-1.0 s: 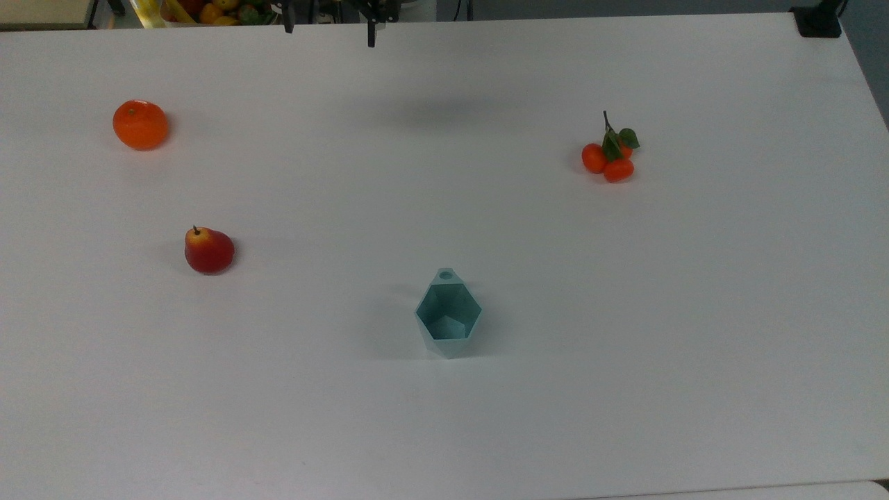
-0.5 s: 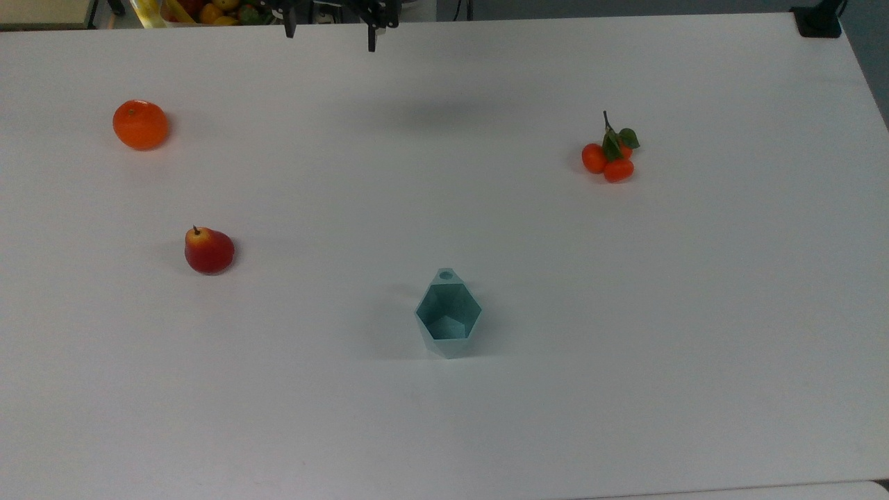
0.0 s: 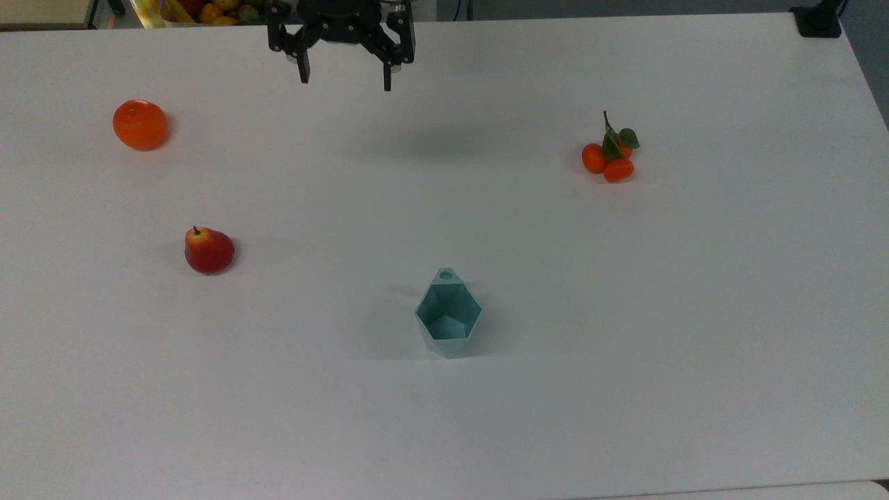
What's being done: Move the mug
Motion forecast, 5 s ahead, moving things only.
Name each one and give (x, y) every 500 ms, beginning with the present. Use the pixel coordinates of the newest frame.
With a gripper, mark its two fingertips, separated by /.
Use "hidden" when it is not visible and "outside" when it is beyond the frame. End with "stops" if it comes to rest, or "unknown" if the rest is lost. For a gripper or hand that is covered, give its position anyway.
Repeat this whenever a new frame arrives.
teal hexagonal mug: (449, 315) (449, 315) (449, 315) (449, 315) (449, 315) (449, 316) (445, 316) (409, 269) (369, 182) (367, 153) (371, 149)
black two-finger gripper: (304, 82)/(388, 90) (365, 155)/(446, 154) (397, 224)/(470, 220) (410, 261)/(476, 260) (428, 280)/(478, 280) (435, 286)/(471, 287) (433, 287)/(463, 287) (400, 234)/(431, 235) (363, 148)/(393, 151) (362, 127)/(389, 131) (363, 123)/(391, 128)

